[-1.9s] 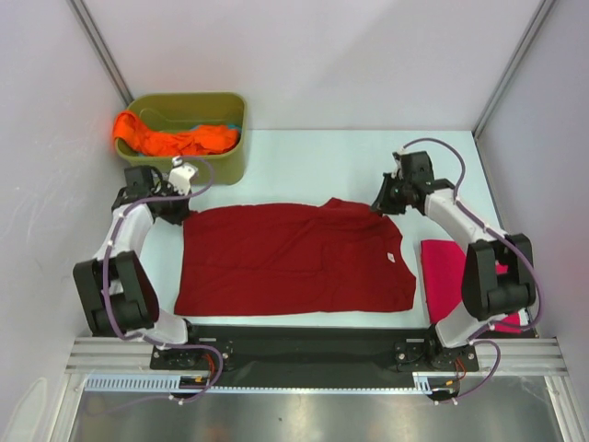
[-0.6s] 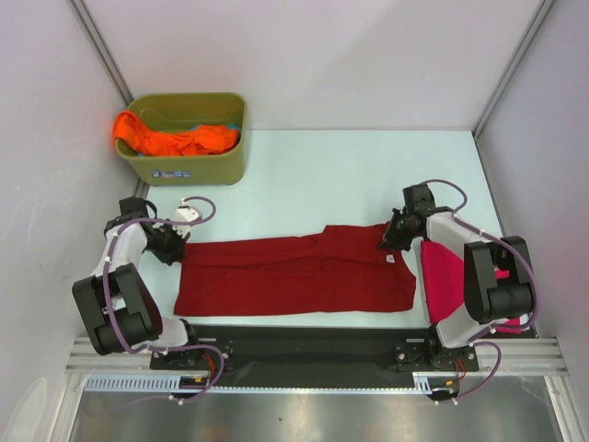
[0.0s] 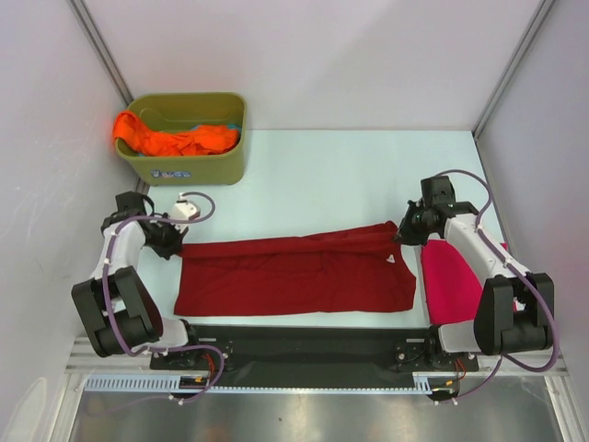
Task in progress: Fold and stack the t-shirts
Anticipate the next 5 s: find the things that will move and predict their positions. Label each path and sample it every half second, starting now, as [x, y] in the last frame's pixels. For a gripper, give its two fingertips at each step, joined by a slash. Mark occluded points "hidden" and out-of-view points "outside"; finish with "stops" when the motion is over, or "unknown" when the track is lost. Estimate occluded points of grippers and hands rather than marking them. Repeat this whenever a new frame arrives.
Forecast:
dark red t-shirt: [298, 274] [298, 274] [298, 274] [298, 274] [299, 268] [303, 245] [304, 246] [305, 246] [308, 241] [316, 230] [320, 229]
robot's left gripper: [182, 250]/[182, 250] [185, 267]/[185, 267] [176, 244]/[186, 258] [181, 233]/[197, 246] [198, 259]/[198, 259] [228, 280]/[228, 280] [235, 293]/[235, 293] [236, 295]/[236, 295] [247, 289]/[247, 289] [278, 292]/[279, 293] [280, 289]/[286, 301]
robot's right gripper: [394, 241]/[394, 241] [397, 268]/[397, 268] [393, 255]/[408, 263] [384, 224]/[398, 230] [381, 213]/[381, 213] [339, 163]/[339, 163] [353, 148]/[367, 157] [396, 194]/[405, 202] [380, 172]/[380, 172] [360, 146]/[360, 146] [369, 137]/[377, 147]

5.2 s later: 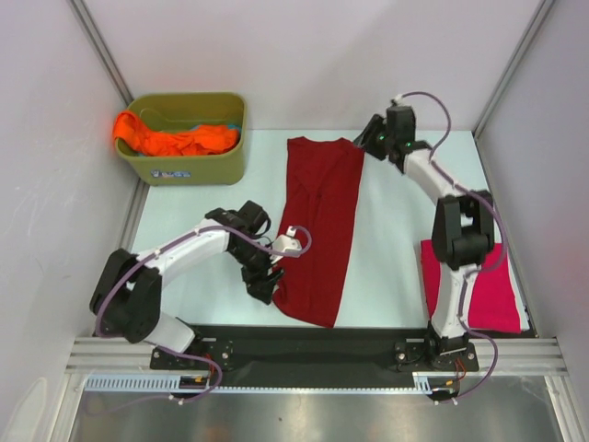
dark red t-shirt: [319, 229] [319, 229] [319, 229] [319, 229] [319, 229] [319, 231] [319, 231] [319, 231] [318, 231] [318, 209] [319, 201]
robot's left gripper: [266, 285]/[270, 302] [251, 287]/[255, 307] [249, 284]/[250, 307] [272, 286]/[265, 310] [281, 312]/[280, 314] [291, 313]/[285, 330] [281, 305]/[272, 322] [284, 310]/[283, 312] [276, 316]/[276, 316] [287, 218]/[287, 218] [290, 205]/[290, 205]
robot's right gripper: [353, 145]/[362, 150] [301, 229]/[301, 229] [317, 242]/[318, 243] [343, 274]/[353, 279] [344, 276]/[345, 277] [352, 274]/[357, 277] [347, 316]/[358, 318] [341, 319]/[348, 320] [349, 316]/[349, 316] [354, 226]/[354, 226] [352, 206]/[352, 206]

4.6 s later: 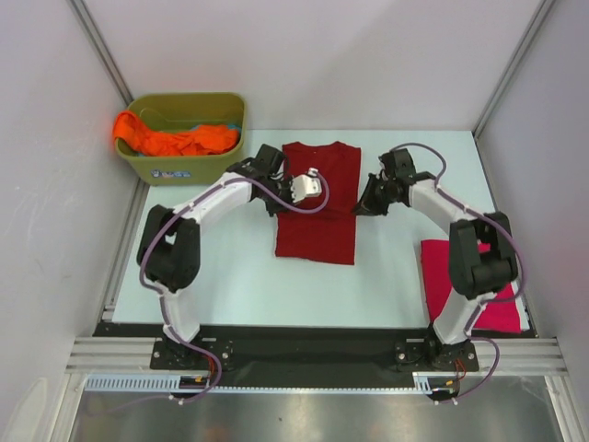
dark red t-shirt: [318, 203] [319, 200] [319, 200] [319, 200] [319, 200] [319, 201] [318, 222] [318, 238] [317, 226] [319, 220] [319, 219]
robot's left gripper: [288, 211]/[288, 211] [292, 201]/[292, 201] [283, 166]/[292, 178] [283, 238]/[286, 255] [281, 249]/[281, 265] [281, 252]/[281, 252] [278, 281]/[278, 281] [266, 291]/[266, 291] [270, 213]/[270, 213] [277, 186]/[277, 186] [272, 172]/[281, 181]
robot's right gripper: [353, 213]/[353, 213] [353, 206]/[353, 206] [360, 190]/[376, 198] [345, 237]/[361, 242] [344, 256]/[358, 261] [353, 256]/[353, 256] [356, 278]/[356, 278] [357, 290]/[357, 290] [354, 216]/[354, 216] [356, 195]/[356, 195] [353, 183]/[363, 188]

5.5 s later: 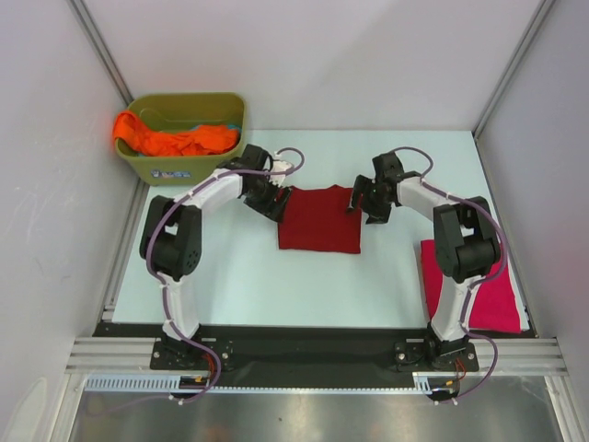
dark red t-shirt: [319, 219] [319, 219] [319, 219] [331, 229] [353, 248] [371, 255] [384, 256] [387, 254] [410, 271] [423, 277] [430, 276]
robot's left gripper: [265, 211]/[282, 221] [265, 213]/[281, 222] [267, 206]/[283, 216] [275, 224]/[289, 233] [264, 207]/[279, 218] [267, 206]/[282, 217] [268, 201]/[282, 212] [264, 194]/[279, 205] [264, 194]/[279, 204] [266, 189]/[281, 199] [262, 187]/[277, 196]
robot's right gripper: [347, 213]/[366, 221] [347, 216]/[356, 221] [348, 219]/[356, 223] [353, 225]/[353, 225] [388, 255]/[388, 255] [408, 261]/[408, 261] [416, 242]/[416, 242] [417, 235]/[417, 235] [442, 258]/[442, 258] [450, 259]/[450, 259] [462, 258]/[462, 258]

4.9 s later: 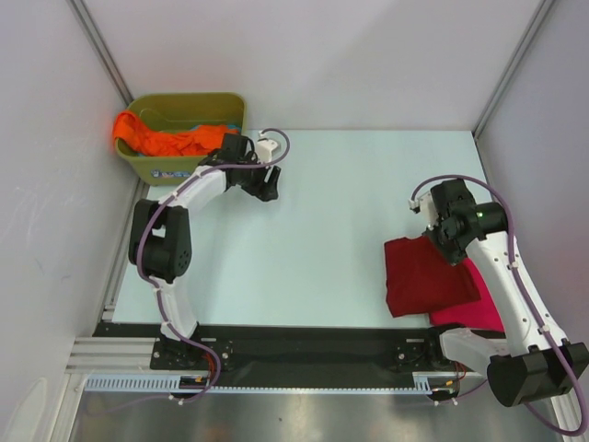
dark red t-shirt: [428, 276] [443, 278] [443, 280] [447, 280] [453, 280] [460, 281] [468, 283] [471, 283] stops
robot's left gripper: [262, 187]/[277, 197] [262, 187]/[276, 196] [261, 187]/[276, 196] [263, 187]/[277, 196] [262, 186]/[276, 195] [261, 187]/[275, 196] [259, 187]/[274, 196] [258, 187]/[272, 195] [257, 187]/[272, 196] [252, 186]/[268, 195] [244, 181]/[260, 192]
robot's right gripper: [458, 259]/[458, 259] [480, 258]/[480, 258] [483, 278]/[483, 278] [495, 268]/[495, 268] [506, 280]/[506, 280] [516, 279]/[516, 279] [519, 282]/[519, 282] [524, 282]/[529, 280] [525, 259]/[536, 256] [501, 255]/[501, 255] [511, 258]/[511, 258]

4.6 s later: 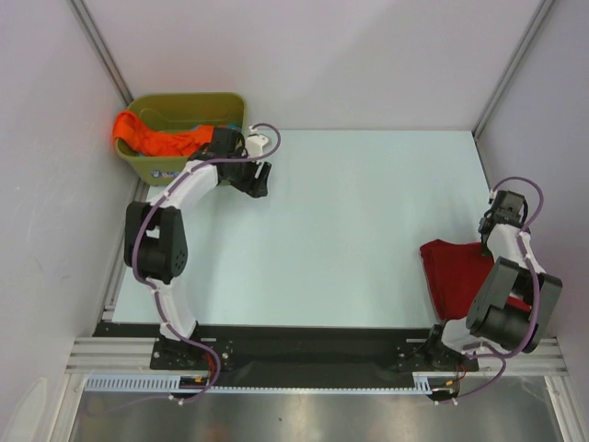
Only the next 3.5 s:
robot's left gripper: [251, 184]/[266, 194] [244, 182]/[260, 192] [242, 182]/[258, 193] [235, 191]/[256, 206] [233, 193]/[254, 208] [230, 194]/[252, 209] [210, 194]/[236, 212] [198, 220]/[225, 237]
robot's right gripper: [500, 257]/[500, 257] [515, 256]/[515, 256] [505, 218]/[505, 218] [449, 258]/[449, 258] [435, 250]/[435, 250] [432, 214]/[442, 221] [433, 200]/[462, 214] [437, 195]/[467, 208]

